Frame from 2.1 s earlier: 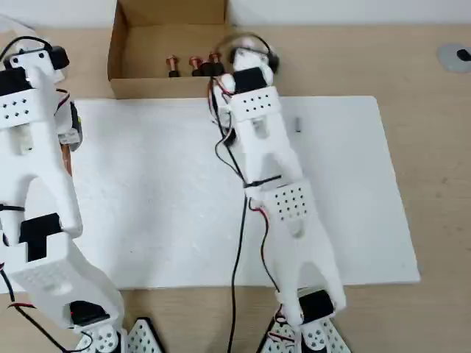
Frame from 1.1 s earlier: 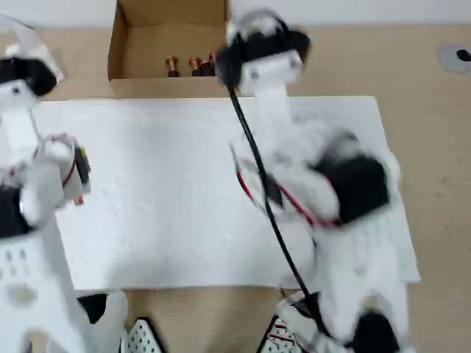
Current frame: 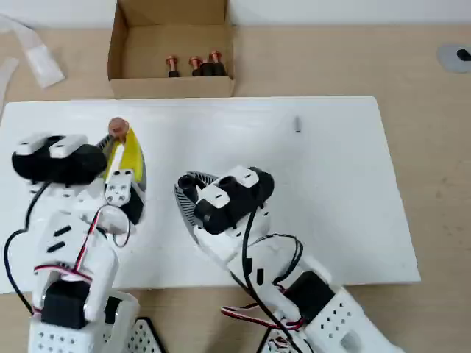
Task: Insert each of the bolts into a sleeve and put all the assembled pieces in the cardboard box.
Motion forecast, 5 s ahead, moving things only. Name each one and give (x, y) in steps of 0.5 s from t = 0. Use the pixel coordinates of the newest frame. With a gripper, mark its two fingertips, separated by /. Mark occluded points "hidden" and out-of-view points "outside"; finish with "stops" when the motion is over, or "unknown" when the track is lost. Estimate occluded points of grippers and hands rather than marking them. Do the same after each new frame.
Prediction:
copper bolt: (128, 146) (154, 170) (151, 165) (161, 173) (169, 177) (170, 167) (171, 161) (173, 160) (175, 159) (181, 156) (183, 150)
left gripper: (113, 133)/(130, 129) (136, 157)/(158, 153) (130, 153)/(155, 148) (141, 159)/(166, 156) (150, 162)/(174, 161) (151, 153)/(174, 151) (152, 147)/(175, 144) (155, 146)/(177, 143) (157, 145)/(178, 141) (165, 142)/(183, 140) (167, 136)/(185, 135)

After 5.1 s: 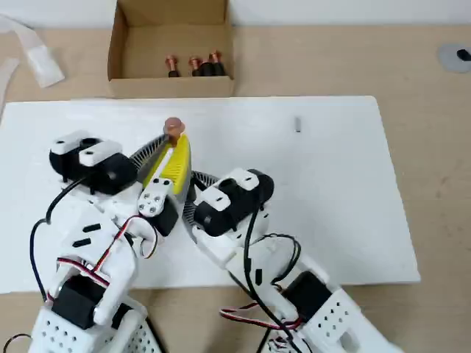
copper bolt: (183, 149) (184, 151) (182, 169) hidden hidden (216, 85) hidden hidden hidden (201, 68) (201, 68)
black sleeve: (191, 188) (192, 188) (192, 188) (192, 189) hidden hidden hidden hidden hidden (206, 65) (206, 65)
left gripper: (166, 135)/(185, 134) (169, 136)/(185, 135) (165, 155)/(185, 153) (169, 159)/(188, 161) (142, 150)/(157, 153) (96, 132)/(102, 133) (97, 140)/(104, 140) (98, 146)/(105, 147) (99, 157)/(106, 157) (101, 174)/(109, 174) (108, 193)/(115, 192)
right gripper: (176, 185)/(188, 171) (177, 186)/(189, 173) (177, 184)/(190, 170) (177, 185)/(189, 172) (187, 147)/(201, 136) (204, 81)/(221, 75) (200, 72)/(215, 67) (197, 68)/(215, 61) (205, 77)/(227, 66) (226, 93)/(248, 85) (256, 120)/(276, 114)

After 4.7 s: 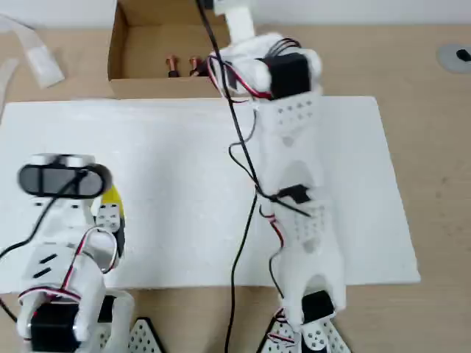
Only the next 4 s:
left gripper: (102, 181)/(110, 181) (112, 201)/(119, 200) (101, 201)/(107, 201) stops
right gripper: (234, 99)/(256, 92) (271, 135)/(290, 129) (289, 194)/(302, 191) (286, 207)/(294, 205) (284, 219)/(291, 217) stops

